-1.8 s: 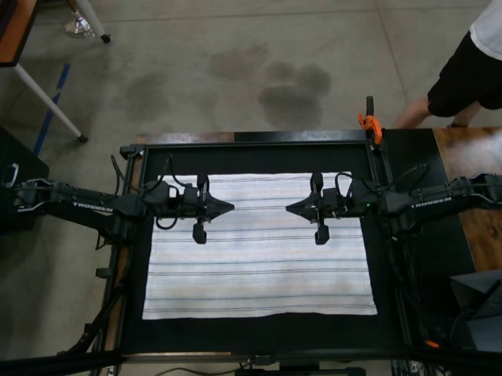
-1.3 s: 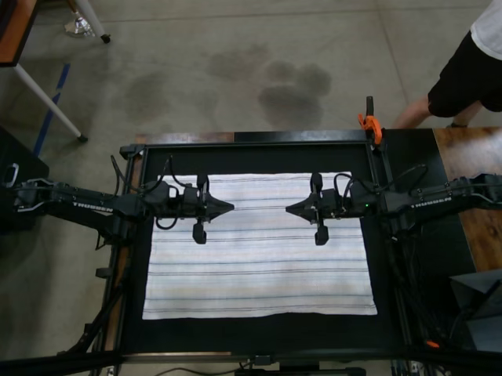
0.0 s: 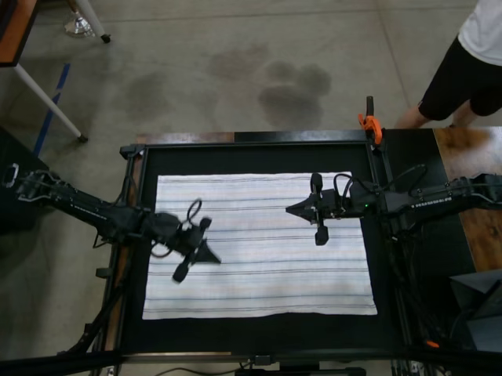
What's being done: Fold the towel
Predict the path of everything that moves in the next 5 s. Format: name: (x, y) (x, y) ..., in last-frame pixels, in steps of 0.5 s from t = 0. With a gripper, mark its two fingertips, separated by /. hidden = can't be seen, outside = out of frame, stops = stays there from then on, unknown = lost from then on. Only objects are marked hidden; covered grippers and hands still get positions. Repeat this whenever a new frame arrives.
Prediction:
white striped towel: (258, 246) (258, 246) (258, 246) (258, 246) (258, 246) (258, 246) (258, 246) (259, 246) (262, 247) (265, 247) (269, 245)
left gripper: (221, 262)/(220, 263) (189, 295)/(186, 297) (156, 303)/(151, 307) (155, 306)/(141, 316) (156, 306)/(141, 317) (155, 306)/(144, 315) (152, 308)/(148, 311) (158, 309)/(155, 311) (163, 313)/(160, 315) (178, 307)/(176, 309) (211, 289)/(209, 291)

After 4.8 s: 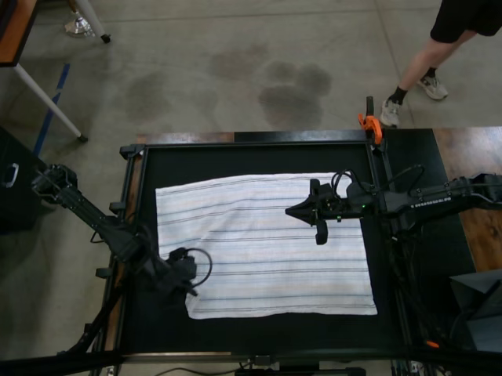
white striped towel: (267, 246) (271, 244) (276, 244) (281, 244) stops
left gripper: (198, 294)/(196, 296) (231, 282)/(229, 284) (252, 283)/(250, 285) (275, 282)/(273, 284) (288, 274)/(286, 281) (286, 265)/(283, 279) (267, 260)/(264, 278) (243, 247)/(242, 265) (235, 244)/(235, 262) stops
right gripper: (285, 210)/(285, 212) (285, 210)/(285, 212) (285, 209)/(285, 212) (285, 208)/(285, 211) (285, 208)/(285, 211) (285, 213)/(285, 215) (286, 235)/(287, 237) (287, 259)/(288, 262) (287, 266)/(288, 270) (294, 265)/(297, 273) (296, 266)/(300, 275)

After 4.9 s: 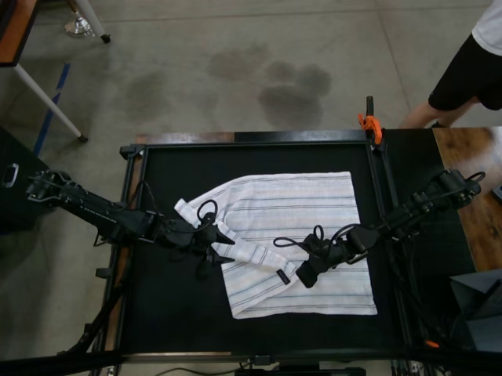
white striped towel: (284, 244) (284, 244) (284, 244) (285, 244) (287, 244) (291, 245) (295, 245) (299, 245) (304, 245) (307, 246) (309, 247)
right gripper: (296, 266)/(300, 276) (295, 268)/(298, 275) (295, 270)/(297, 273) (298, 272)/(300, 274) (307, 273)/(309, 275) (320, 277)/(321, 279) (331, 280)/(333, 282) (341, 280)/(342, 283) (352, 281)/(354, 283) (363, 284)/(364, 287) (365, 283)/(369, 291)

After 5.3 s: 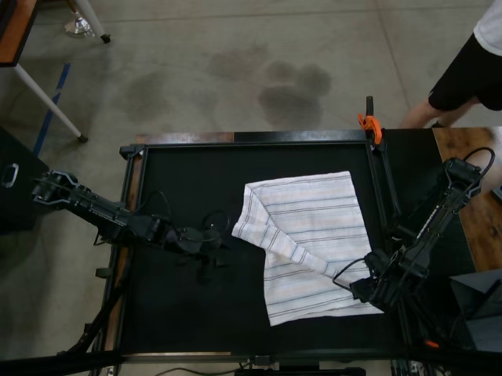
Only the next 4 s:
left gripper: (231, 248)/(230, 266) (232, 247)/(230, 263) (231, 242)/(230, 258) (228, 237)/(227, 253) stops
right gripper: (363, 280)/(370, 293) (333, 267)/(340, 281) (296, 251)/(302, 267) (271, 240)/(276, 256) (266, 239)/(269, 249) (266, 239)/(267, 242) (277, 232)/(278, 234) (301, 225)/(302, 227) (313, 223)/(315, 226)

